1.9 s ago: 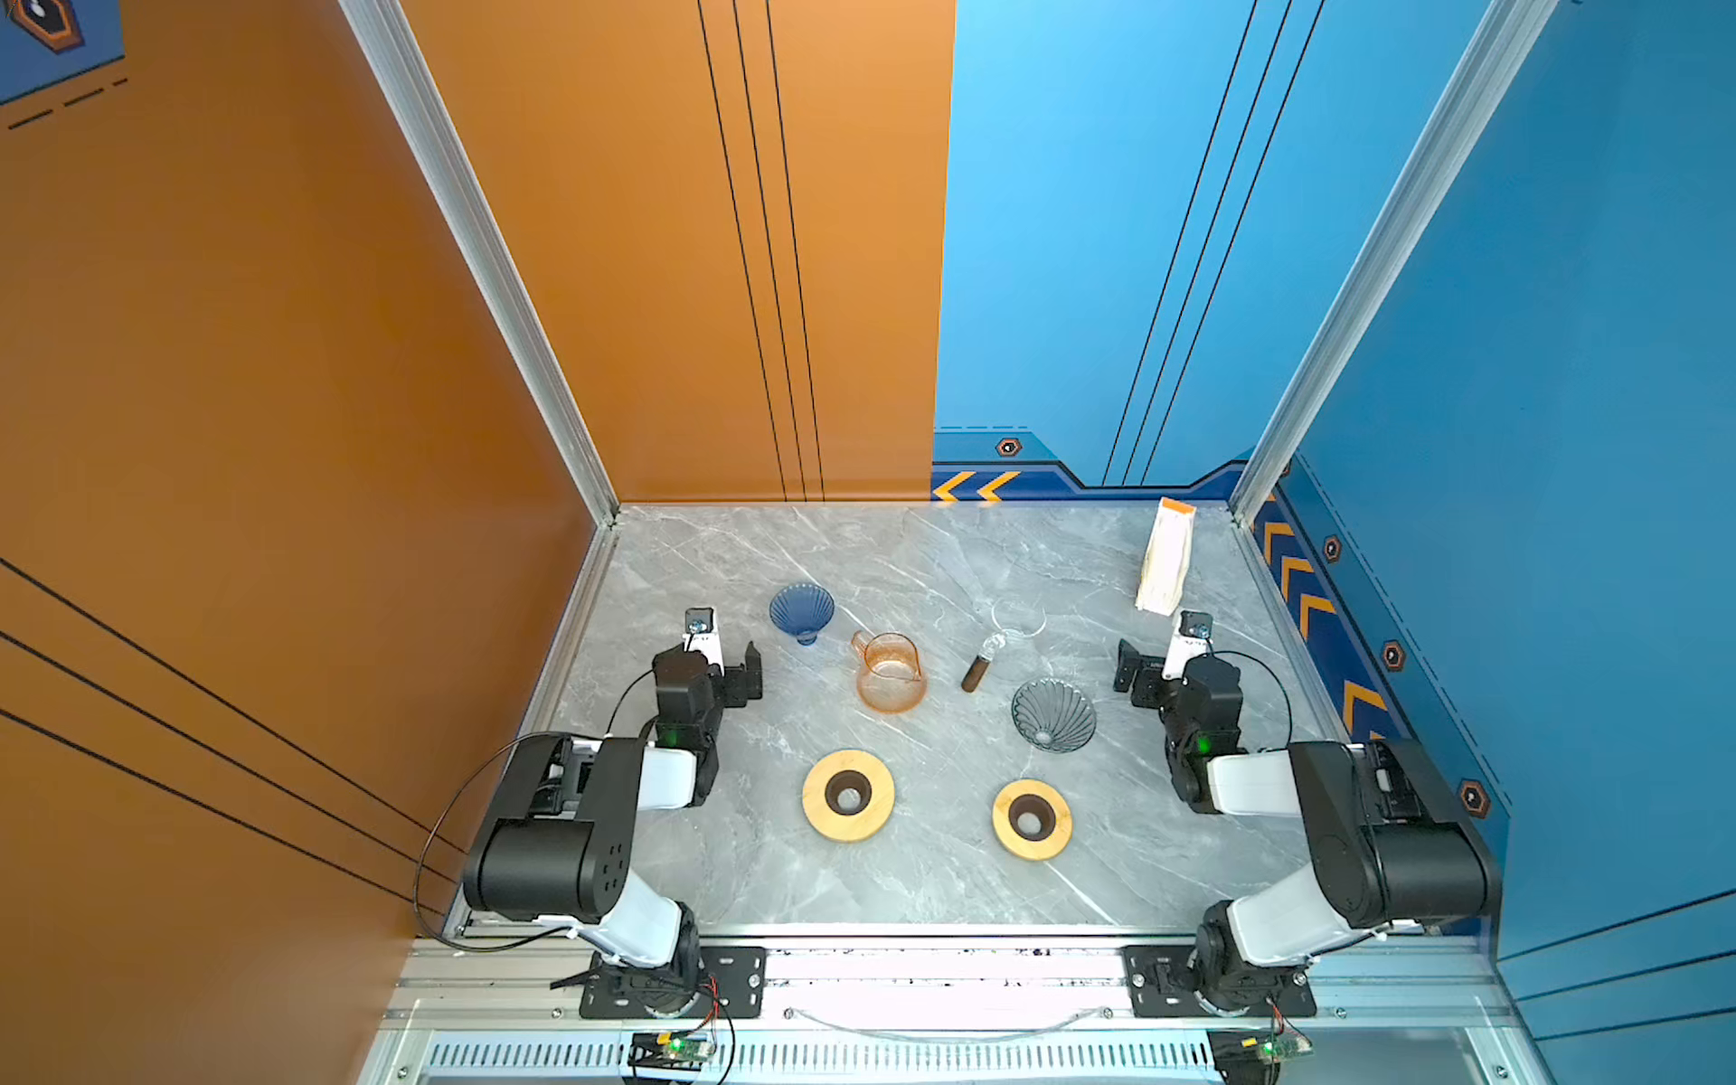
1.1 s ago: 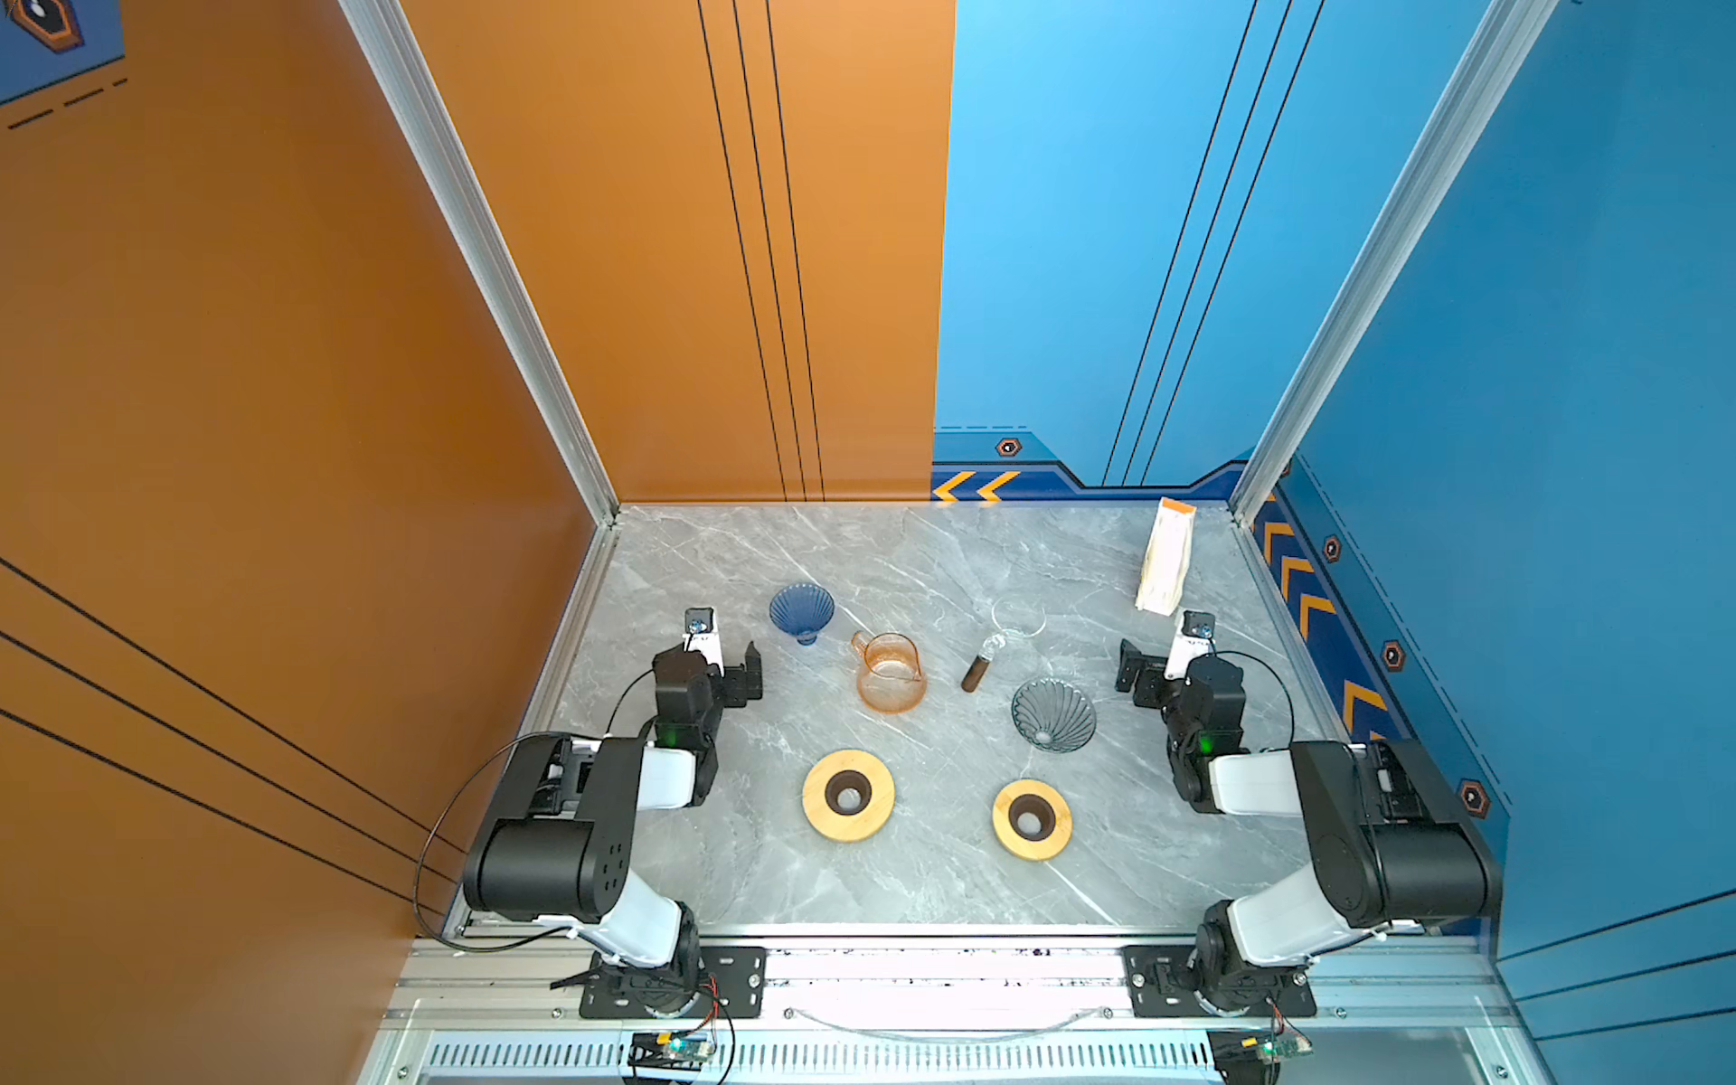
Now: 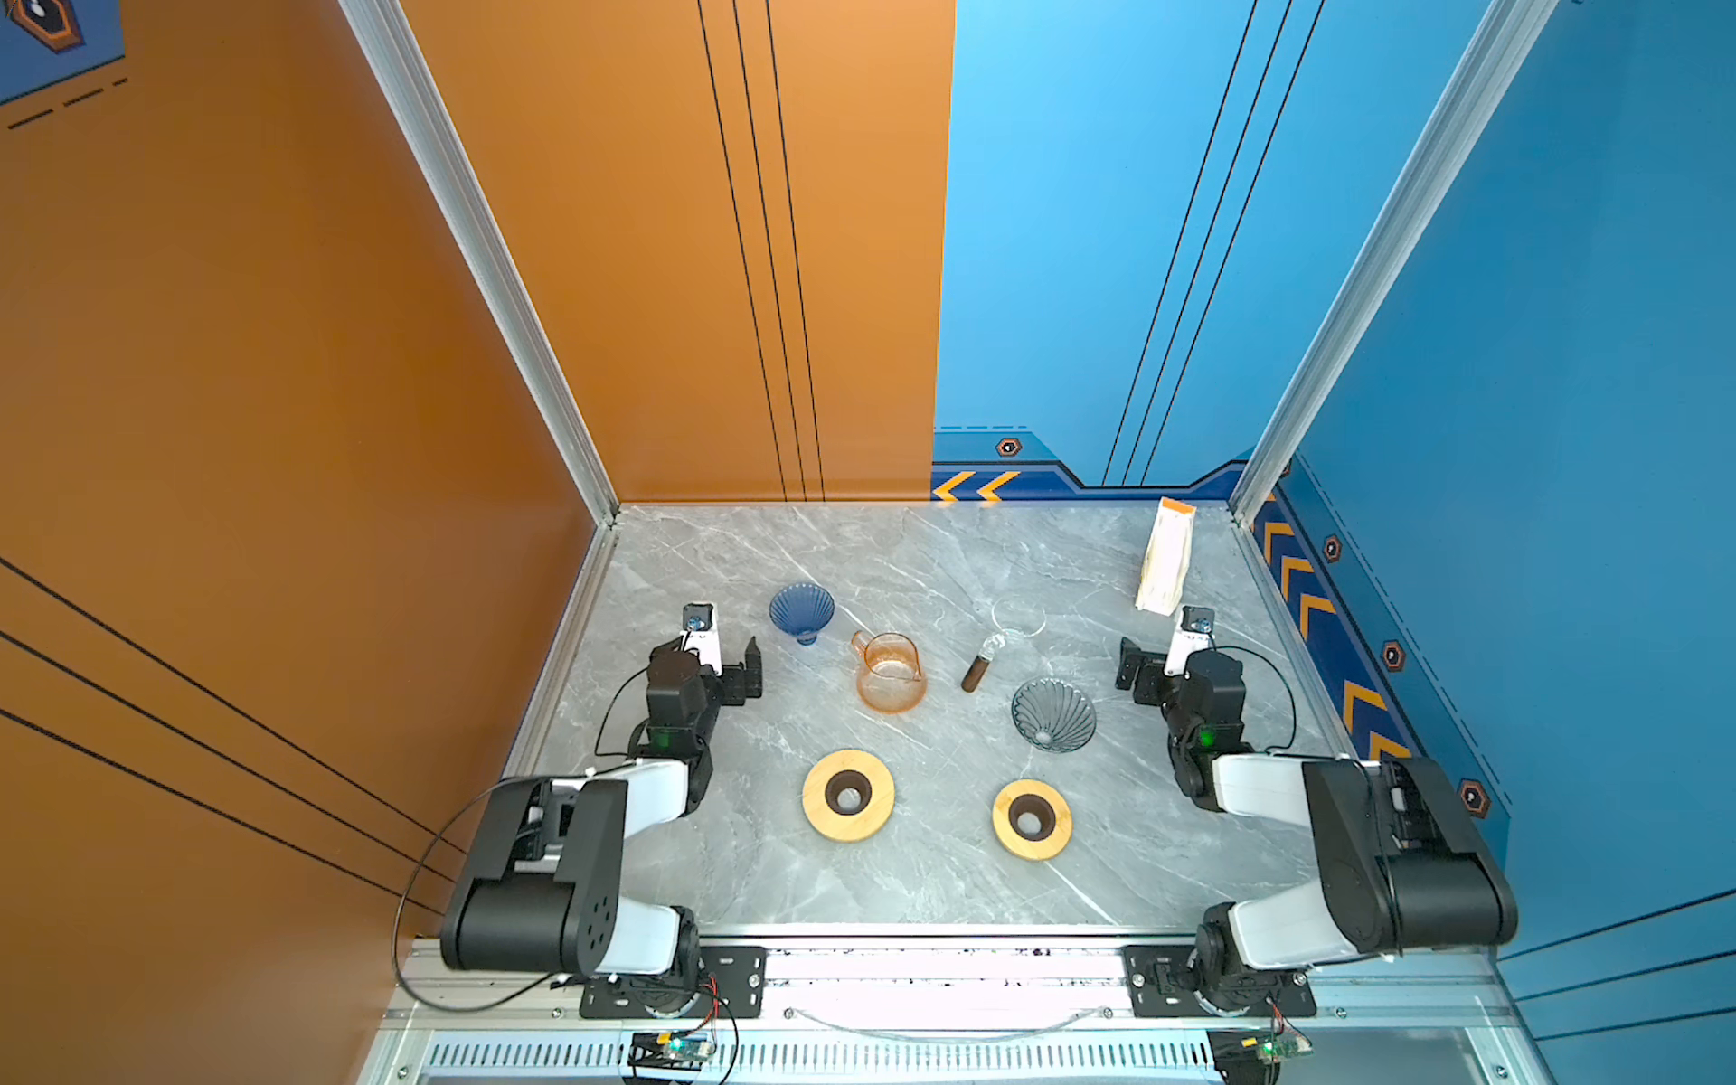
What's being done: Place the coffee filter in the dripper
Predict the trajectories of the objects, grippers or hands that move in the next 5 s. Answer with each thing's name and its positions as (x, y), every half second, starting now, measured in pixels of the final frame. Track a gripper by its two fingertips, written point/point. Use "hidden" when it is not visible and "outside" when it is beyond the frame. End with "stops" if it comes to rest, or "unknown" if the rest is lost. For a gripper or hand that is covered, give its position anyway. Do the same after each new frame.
robot's left gripper: (687, 638)/(753, 641) (675, 604)/(746, 605) (678, 638)/(749, 632) (712, 706)/(775, 688) (764, 772)/(818, 746) (794, 812)/(834, 786) (817, 808)/(849, 786) (824, 805)/(849, 787) (829, 799)/(848, 785) (832, 793)/(847, 782) (839, 780)/(848, 773)
robot's right gripper: (1127, 641)/(1195, 649) (1151, 591)/(1226, 600) (1101, 600)/(1172, 592) (1031, 671)/(1089, 634) (1000, 726)/(1046, 676) (985, 731)/(1029, 677) (983, 737)/(1027, 682) (983, 740)/(1028, 688) (977, 733)/(1022, 683) stops

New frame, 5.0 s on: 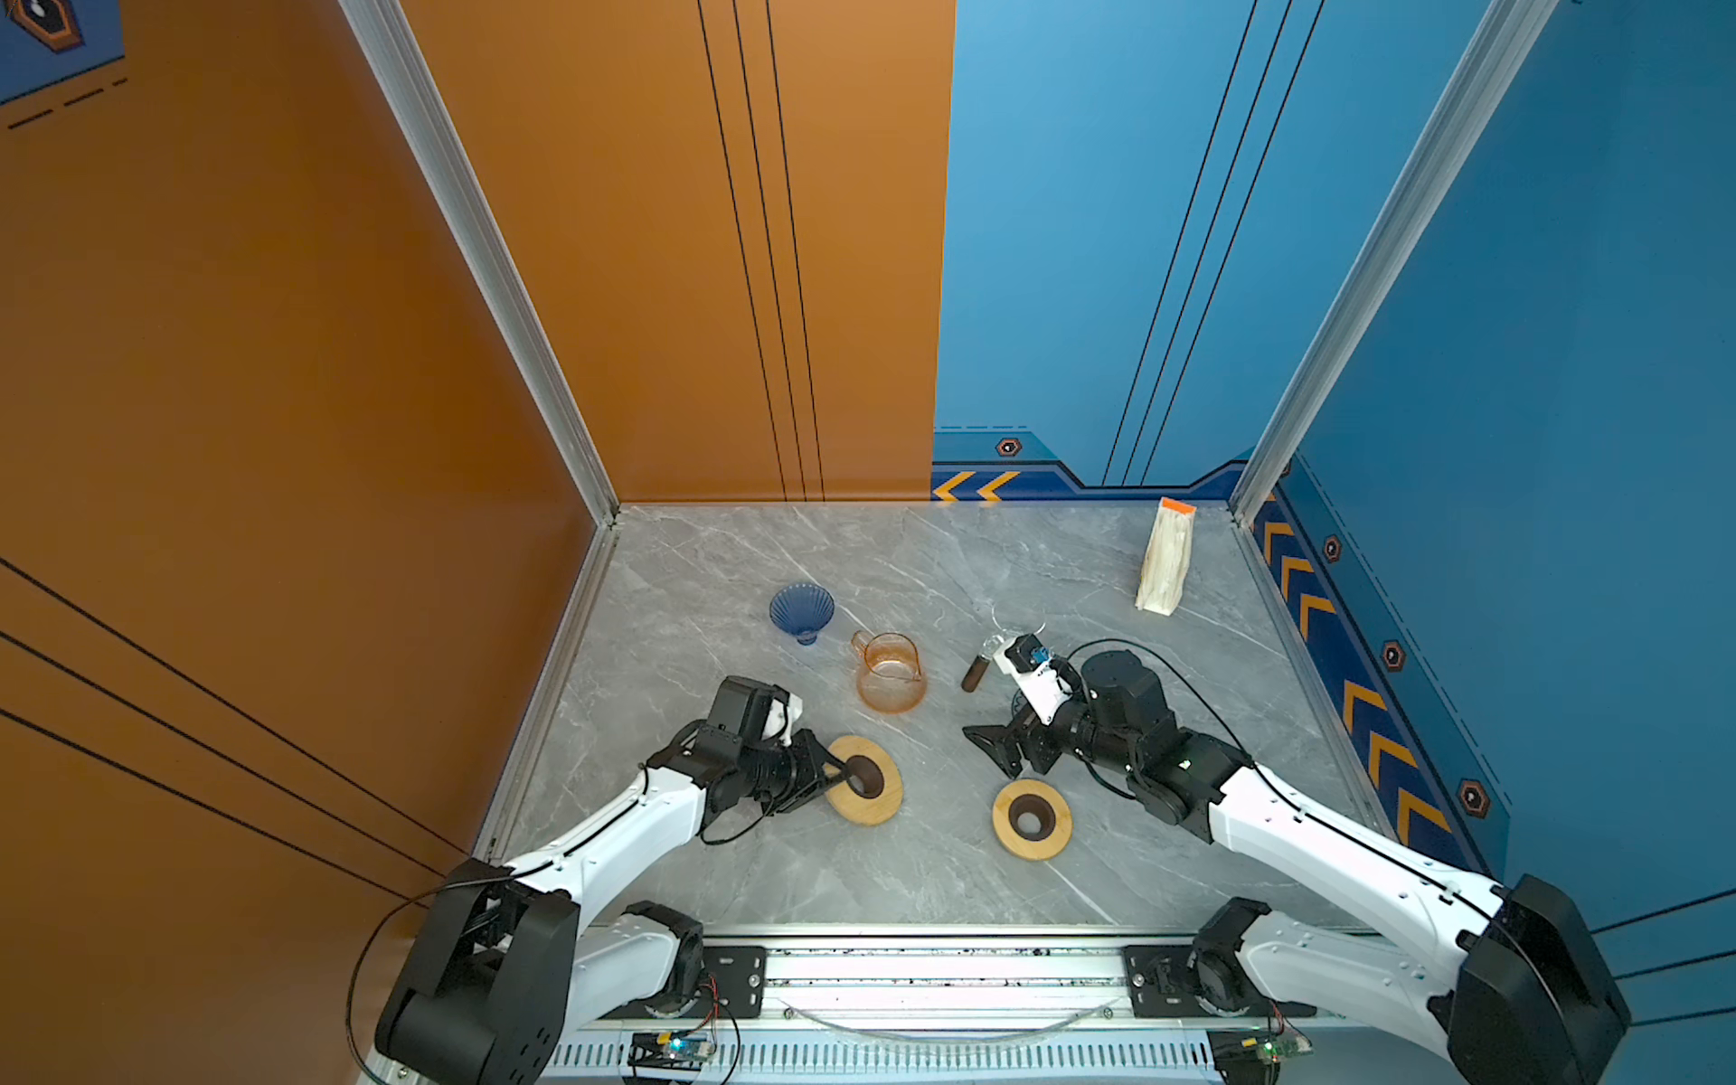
wooden ring dripper holder: (863, 778) (857, 776) (852, 770) (860, 727) (875, 685) (892, 662) (900, 648) stops
robot's left gripper: (839, 780)/(848, 773) (839, 773)/(845, 768) (834, 768)/(840, 763) (841, 725)/(847, 721) (857, 686)/(862, 682) (875, 662)/(879, 658) (883, 651)/(887, 646) stops
robot's right gripper: (968, 729)/(1013, 679) (966, 728)/(1011, 678) (965, 711)/(1014, 662) (969, 705)/(1021, 656) (976, 690)/(1031, 642) (984, 689)/(1042, 644) stops

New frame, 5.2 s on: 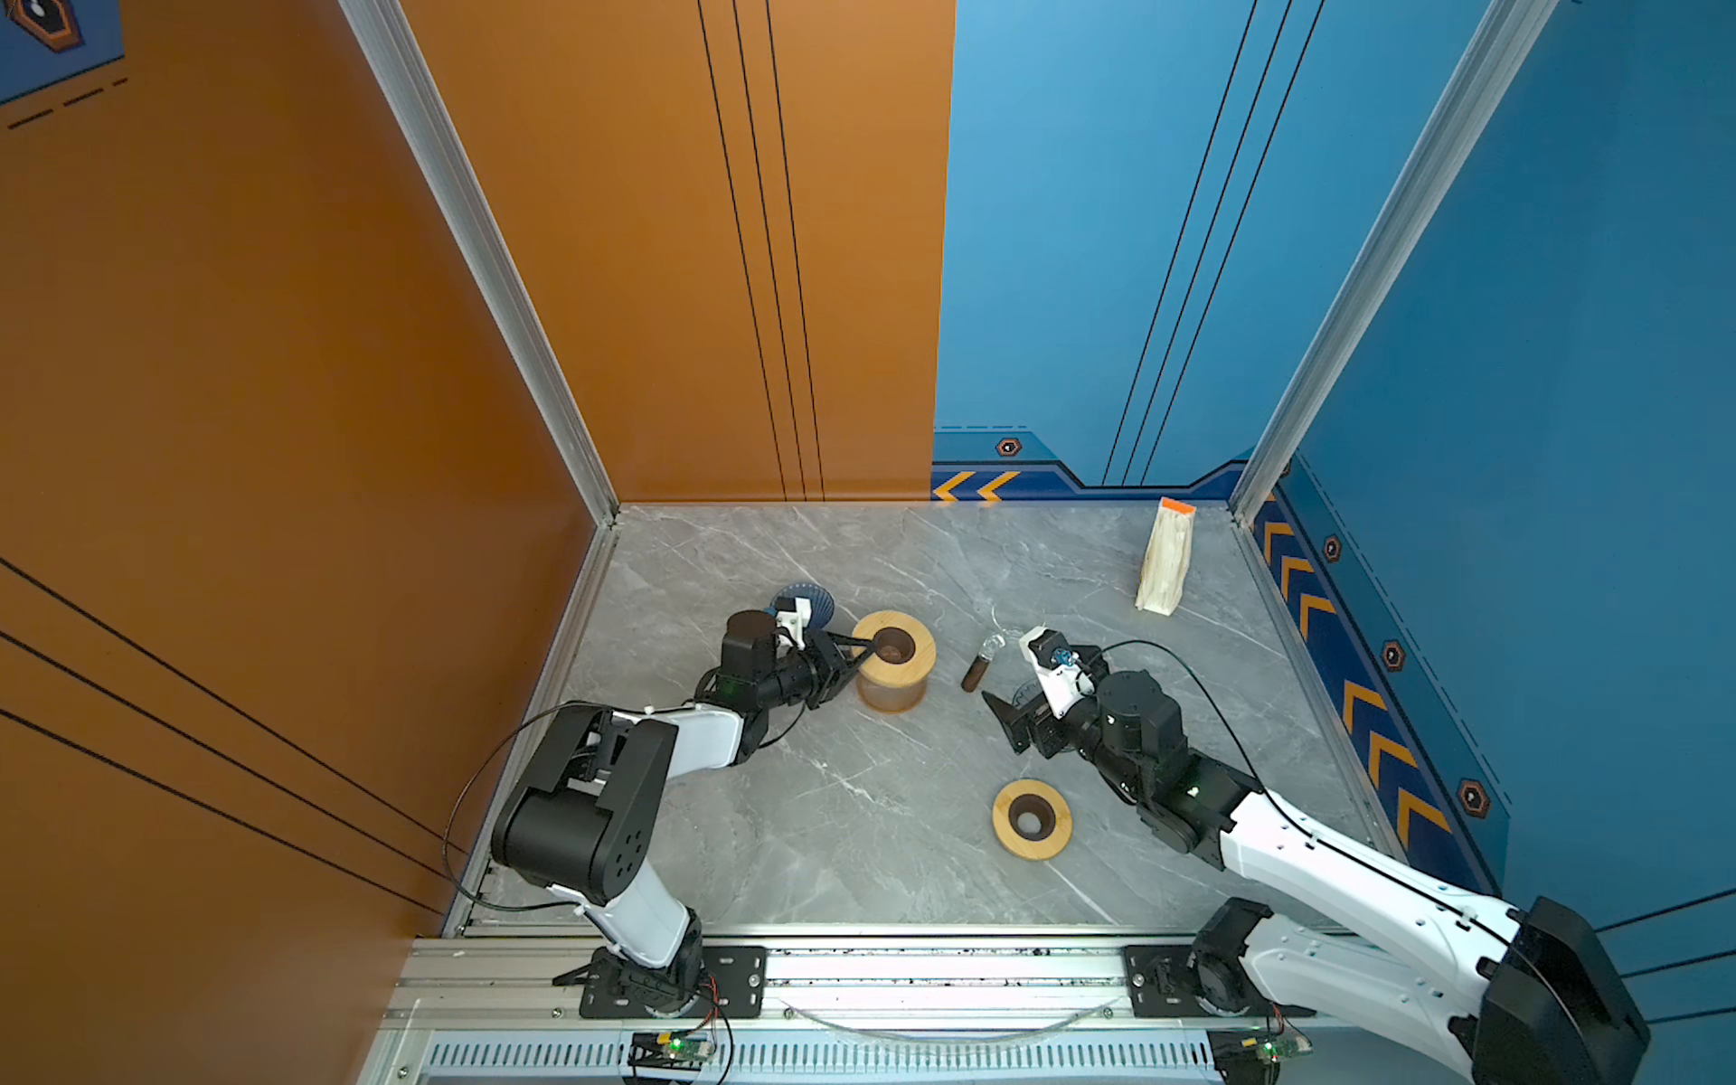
robot's left gripper: (868, 655)/(873, 645) (862, 659)/(869, 645) (851, 670)/(861, 651) (831, 649)/(855, 627) (780, 619)/(831, 600) (728, 614)/(784, 594) (733, 625)/(779, 611) (743, 624)/(779, 612) (755, 620)/(784, 610) (763, 608)/(789, 599) (772, 615)/(795, 607)
robot's right gripper: (988, 693)/(1047, 649) (988, 691)/(1047, 648) (987, 688)/(1046, 645) (976, 669)/(1036, 628) (965, 643)/(1026, 601) (946, 643)/(1006, 599) (932, 650)/(993, 612) (925, 662)/(983, 622) (916, 673)/(971, 631) stops

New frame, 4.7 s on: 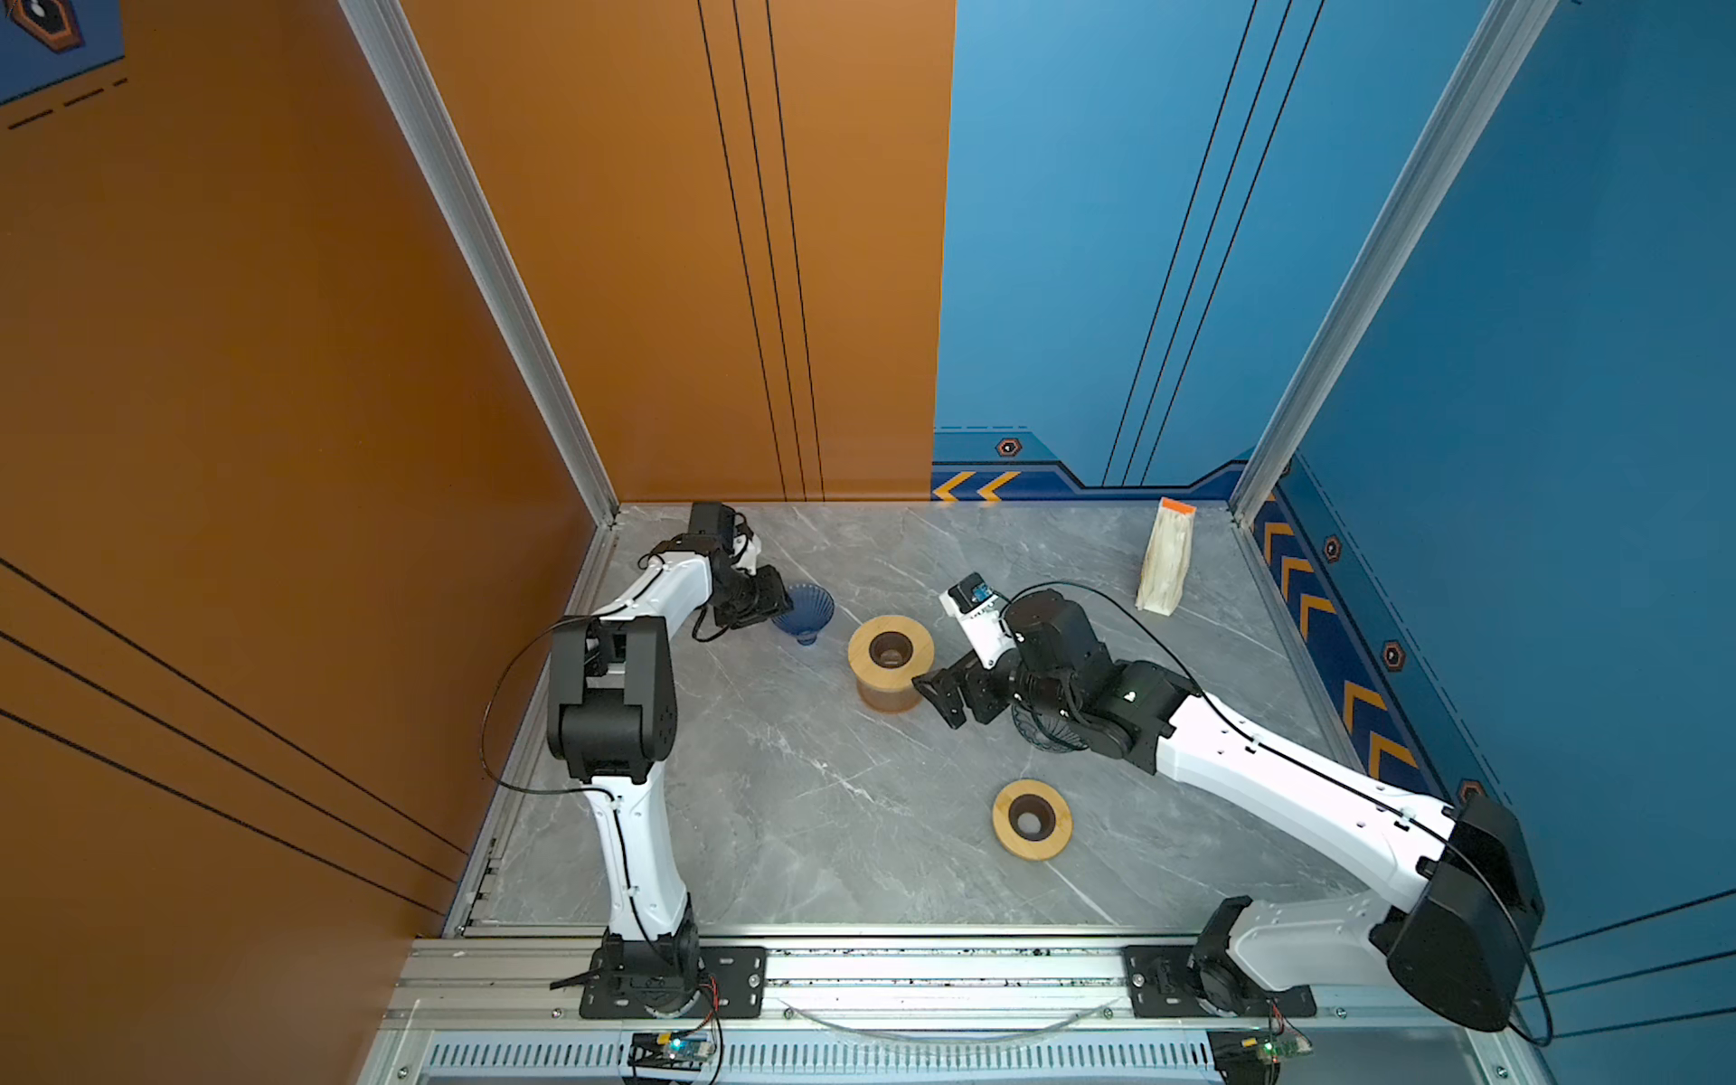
blue ribbed cone dripper: (800, 610) (800, 610) (800, 609) (800, 608) (800, 601) (807, 590) (843, 583) (867, 598) (878, 618) (882, 628) (882, 636)
robot's left gripper: (768, 614)/(792, 606) (774, 614)/(795, 608) (777, 616)/(793, 611) (780, 616)/(790, 612) (783, 617)/(787, 616) (788, 595)/(791, 594) (828, 583)/(832, 583) (856, 607)/(860, 607) (859, 618)/(863, 617) (863, 627)/(867, 627) (864, 637)/(869, 636)
robot's right gripper: (919, 680)/(974, 638) (922, 678)/(977, 636) (926, 673)/(982, 633) (927, 672)/(983, 632) (933, 676)/(990, 636) (937, 674)/(995, 634) (949, 670)/(1008, 631) (976, 657)/(1038, 624) stops

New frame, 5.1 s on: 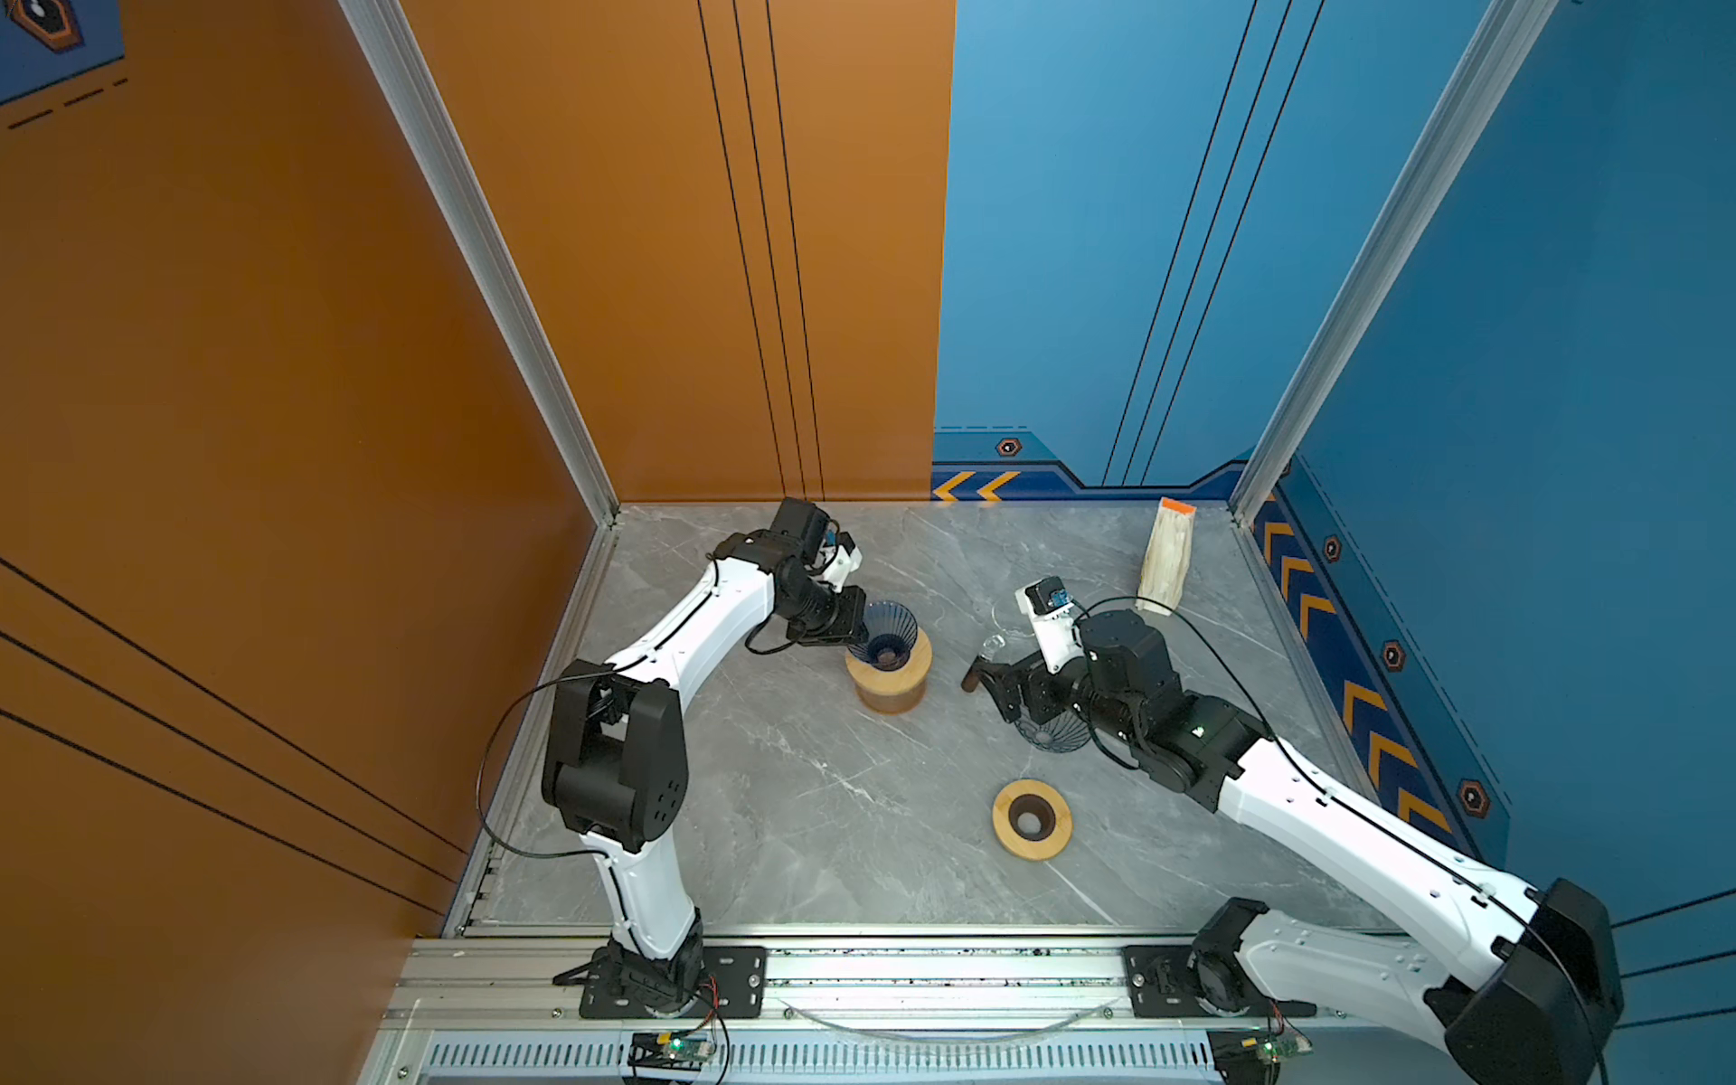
robot's left gripper: (863, 639)/(868, 638) (848, 653)/(853, 653) (844, 653)/(848, 654) (842, 654)/(850, 655) (838, 642)/(855, 643) (823, 631)/(844, 632) (816, 642)/(837, 642) (820, 641)/(839, 640) stops
robot's right gripper: (980, 666)/(1042, 633) (977, 669)/(1039, 636) (976, 669)/(1037, 636) (968, 663)/(1029, 630) (938, 653)/(997, 620) (902, 648)/(954, 621) (888, 633)/(937, 614) (890, 618)/(939, 603) (888, 621)/(931, 608) (890, 626)/(912, 621) (895, 632)/(908, 630)

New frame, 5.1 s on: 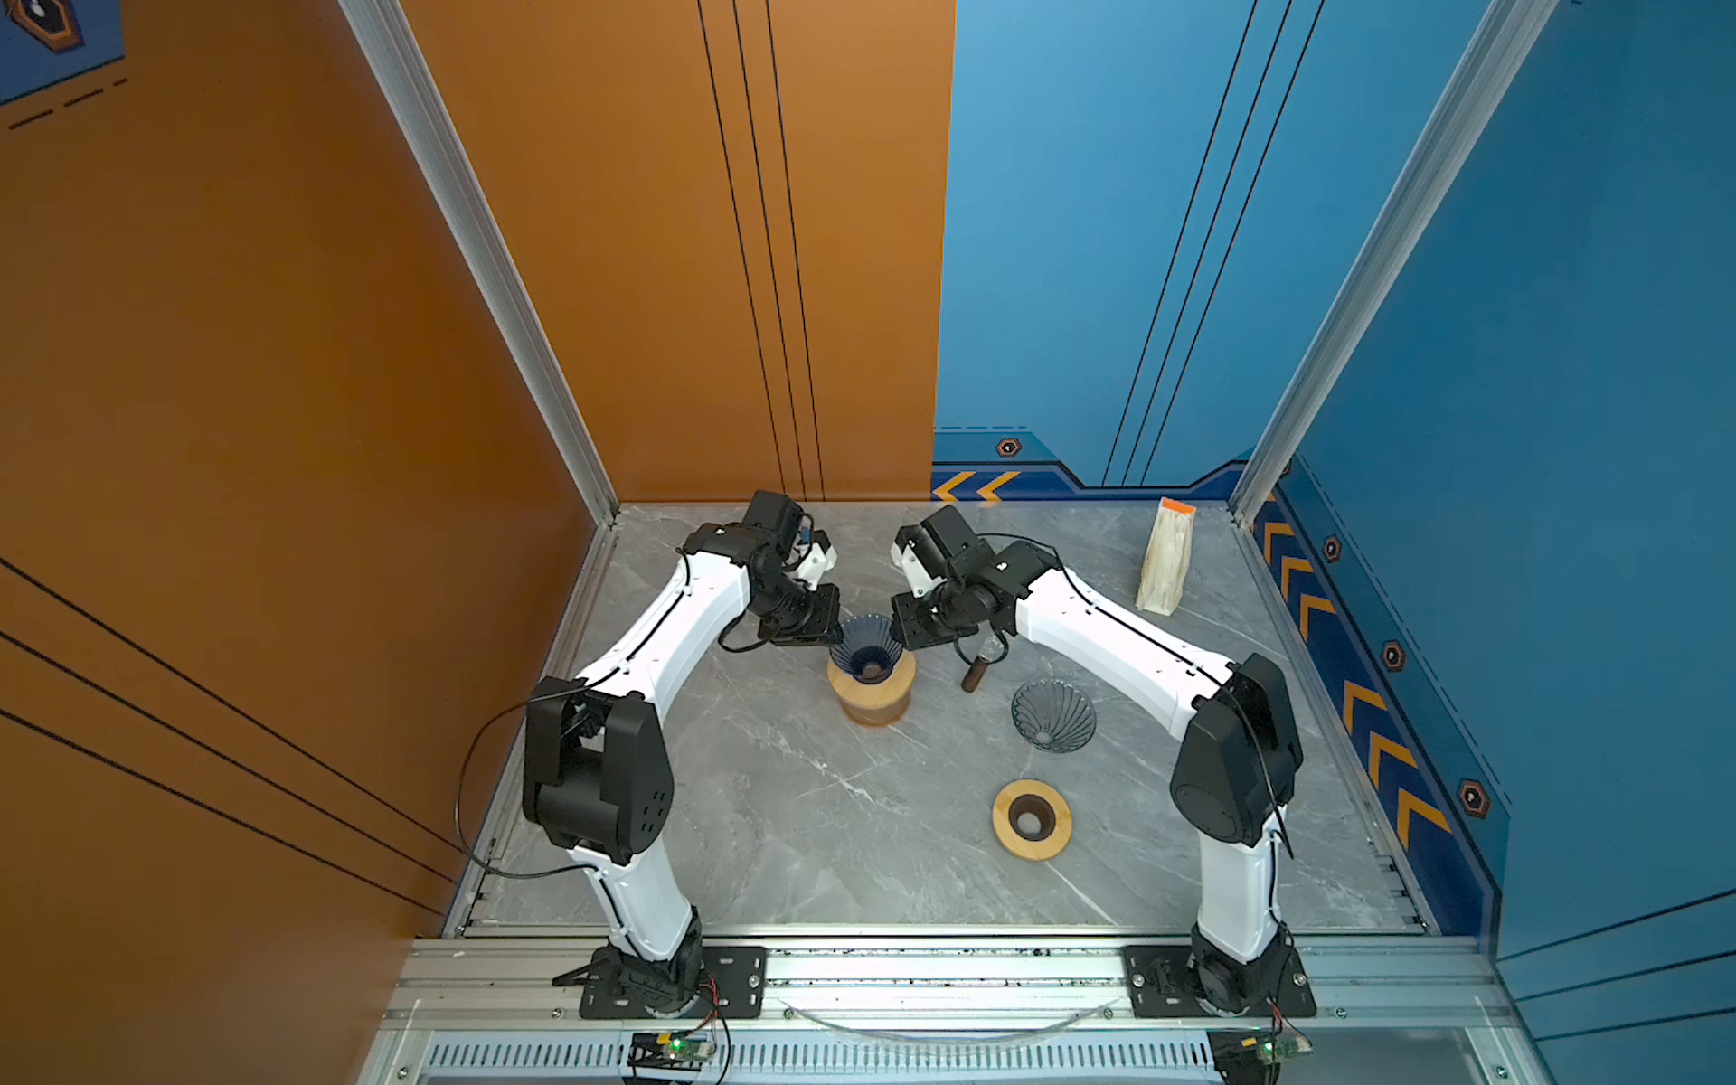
robot's left gripper: (834, 640)/(842, 639) (839, 637)/(842, 637) (843, 635)/(845, 634) (843, 635)/(846, 634) (843, 636)/(845, 636) (844, 639)/(846, 638) (845, 639)/(848, 639) (840, 633)/(855, 631) (833, 610)/(866, 607) (830, 582)/(877, 580) (832, 588)/(890, 595)
robot's right gripper: (896, 633)/(908, 631) (898, 633)/(905, 632) (900, 633)/(906, 632) (900, 634)/(904, 633) (902, 632)/(904, 632) (903, 634)/(904, 633) (903, 634)/(904, 634) (893, 639)/(908, 636) (894, 627)/(917, 622) (935, 600)/(963, 594) (1051, 585)/(1084, 584)

